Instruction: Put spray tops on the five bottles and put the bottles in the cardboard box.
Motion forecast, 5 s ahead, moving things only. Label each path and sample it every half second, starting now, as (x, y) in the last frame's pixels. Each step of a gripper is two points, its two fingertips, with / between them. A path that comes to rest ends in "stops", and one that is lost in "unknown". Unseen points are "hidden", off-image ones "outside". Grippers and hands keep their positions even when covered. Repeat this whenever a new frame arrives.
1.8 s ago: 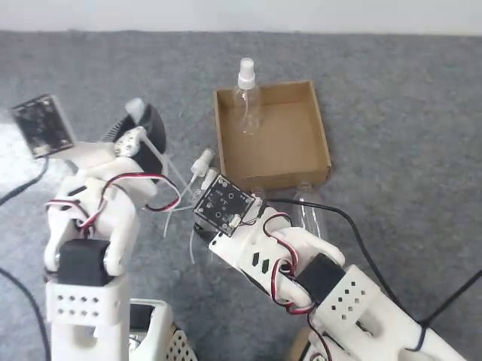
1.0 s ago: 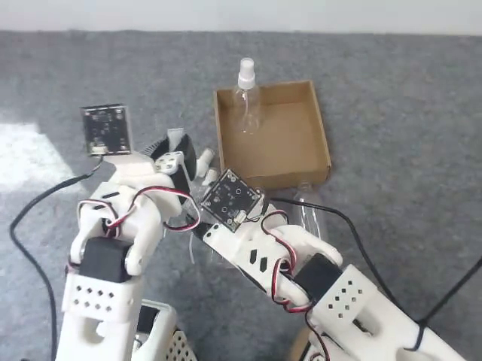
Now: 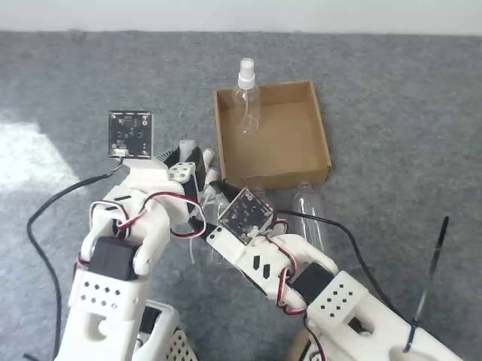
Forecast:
clear plastic bottle: (221, 208) (225, 203) (228, 193) (228, 192) (246, 156) (229, 146) (230, 165) (252, 146) (278, 117) (298, 94) (296, 98)
white spray top: (191, 160) (196, 157) (200, 152) (203, 155) (232, 114) (214, 100) (221, 125) (249, 109) (280, 81) (303, 59) (300, 63)
left gripper: (180, 147)/(198, 147) (184, 144)/(202, 143) (185, 143)/(214, 145) (152, 138)/(193, 135) (159, 165)/(199, 165) (193, 175)/(238, 201) (199, 174)/(245, 207) (178, 170)/(212, 193) (152, 167)/(170, 177) (132, 165)/(137, 164) (132, 165)/(137, 164)
right gripper: (188, 216)/(212, 181) (194, 210)/(215, 172) (201, 198)/(224, 161) (200, 190)/(227, 161) (219, 151)/(253, 129) (204, 138)/(241, 119) (204, 157)/(242, 138) (229, 134)/(266, 120) (259, 100)/(294, 92) (283, 73)/(316, 70) (280, 78)/(312, 75)

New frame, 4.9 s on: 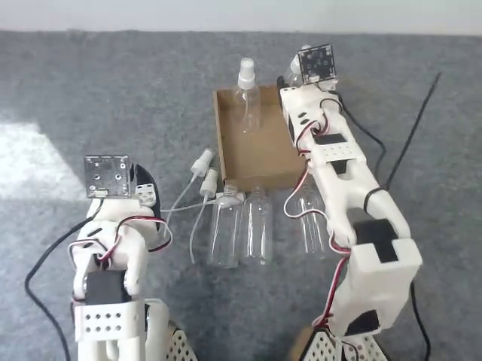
white spray top: (300, 62) (299, 67) (298, 71) (299, 74) hidden hidden hidden hidden hidden hidden hidden
right gripper: (280, 77)/(313, 74) (279, 82)/(312, 78) (279, 86)/(311, 81) (279, 85)/(312, 81) (282, 84)/(315, 80) (283, 82)/(325, 75) (284, 80)/(334, 73) (285, 72)/(342, 65) (288, 46)/(349, 39) (289, 54)/(349, 44) (292, 147)/(340, 133)

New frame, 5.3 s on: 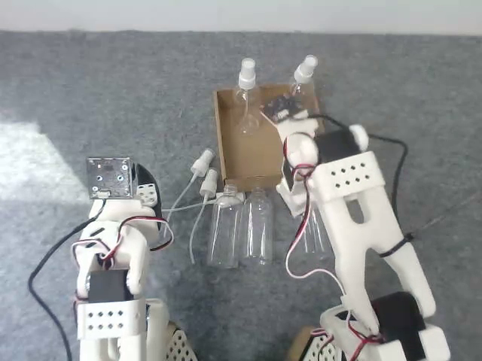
clear plastic bottle: (313, 221) (337, 225) (360, 228) (386, 233) (416, 240) (418, 239) (418, 239) (420, 239) (424, 238) (426, 237) (426, 234)
white spray top: (197, 171) (197, 171) (197, 171) (197, 171) (197, 171) (195, 171) (181, 168) (158, 165) hidden (170, 201) (169, 200)
white spray top: (206, 194) (206, 194) (206, 194) (206, 194) (206, 194) (205, 194) (201, 194) (197, 192) (190, 192) stops
left gripper: (133, 164)/(138, 163) (132, 161)/(137, 160) (131, 158)/(136, 157) (136, 156)/(145, 156) (162, 158)/(187, 162) (186, 157)/(210, 163) (181, 158)/(193, 162) (147, 164)/(160, 167) (145, 181)/(159, 183) (166, 187)/(181, 190) (166, 187)/(181, 190)
right gripper: (295, 205)/(336, 193) (321, 219)/(360, 206) (347, 233)/(384, 219) (375, 247)/(410, 232) (405, 259)/(441, 242) (407, 258)/(443, 241) (407, 258)/(443, 241) (408, 258)/(443, 241) (408, 251)/(444, 236) (406, 234)/(445, 225) (402, 229)/(442, 223)

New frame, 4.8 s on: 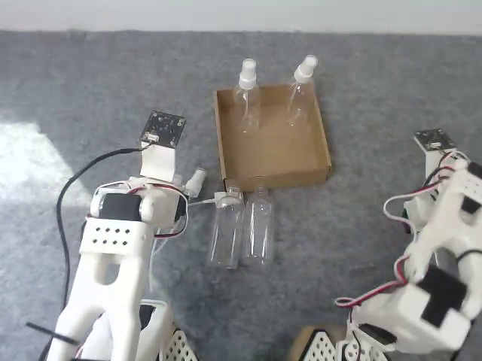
clear plastic bottle: (427, 236) (426, 230) (429, 207) (360, 206) (291, 205) (221, 205) (223, 207) (226, 208) (232, 210) (234, 211) (236, 202)
white spray top: (169, 200) (169, 200) (169, 200) (146, 168) (122, 135) (99, 103) (130, 107) (167, 121) (200, 150) (206, 159) (208, 158)
left gripper: (166, 187)/(181, 190) (166, 187)/(181, 190) (166, 187)/(181, 190) (138, 157)/(156, 154) (110, 128)/(132, 119) (82, 99)/(108, 83) (117, 104)/(141, 92) (156, 117)/(179, 110) (191, 143)/(213, 143) (196, 153)/(219, 154) (197, 153)/(220, 153)
right gripper: (404, 225)/(446, 220) (398, 235)/(437, 227) (407, 216)/(441, 203) (337, 214)/(368, 197) (267, 212)/(295, 191) (197, 210)/(222, 185) (199, 212)/(224, 186) (202, 214)/(227, 187) (208, 216)/(233, 186) (211, 216)/(236, 186) (213, 209)/(236, 176)

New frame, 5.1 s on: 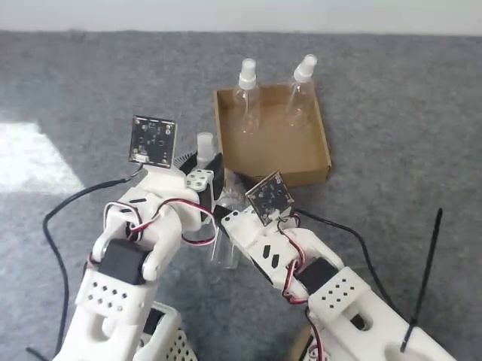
clear plastic bottle: (236, 200) (247, 179) (257, 157) (258, 134) (247, 128) (240, 151) (242, 156) (262, 120) (256, 123) (250, 126) (249, 133)
white spray top: (209, 158) (225, 135) (242, 112) (244, 89) (230, 85) (224, 106) (233, 113) (256, 79) (252, 83) (248, 88) (248, 94)
left gripper: (197, 153)/(221, 153) (185, 154)/(218, 156) (172, 154)/(215, 160) (181, 162)/(228, 174) (204, 169)/(247, 190) (200, 162)/(242, 187) (201, 162)/(243, 187) (172, 158)/(209, 161) (149, 150)/(170, 152) (127, 142)/(132, 142) (127, 142)/(132, 142)
right gripper: (213, 208)/(236, 173) (224, 181)/(252, 155) (234, 155)/(267, 137) (235, 133)/(272, 119) (225, 131)/(262, 113) (215, 147)/(253, 128) (217, 147)/(256, 130) (239, 111)/(277, 97) (235, 111)/(271, 99) (231, 111)/(265, 101) (231, 120)/(264, 110)

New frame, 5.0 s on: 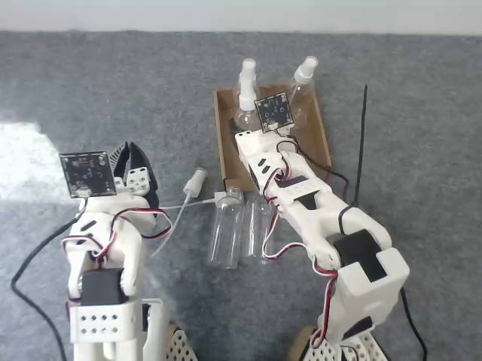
clear plastic bottle: (249, 133) (249, 134) (249, 135) (250, 136) (254, 136) (254, 137) (254, 137) (254, 137) hidden hidden (255, 141)
white spray top: (248, 94) (248, 96) (248, 97) (249, 98) (256, 101) (255, 106) (252, 106) (252, 106) (254, 108) stops
right gripper: (231, 120)/(264, 110) (231, 122)/(264, 111) (232, 122)/(264, 112) (233, 122)/(265, 113) (236, 126)/(268, 116) (235, 127)/(269, 117) (233, 128)/(274, 116) (234, 126)/(292, 108) (237, 106)/(305, 87) (241, 133)/(305, 118) (247, 211)/(290, 203)

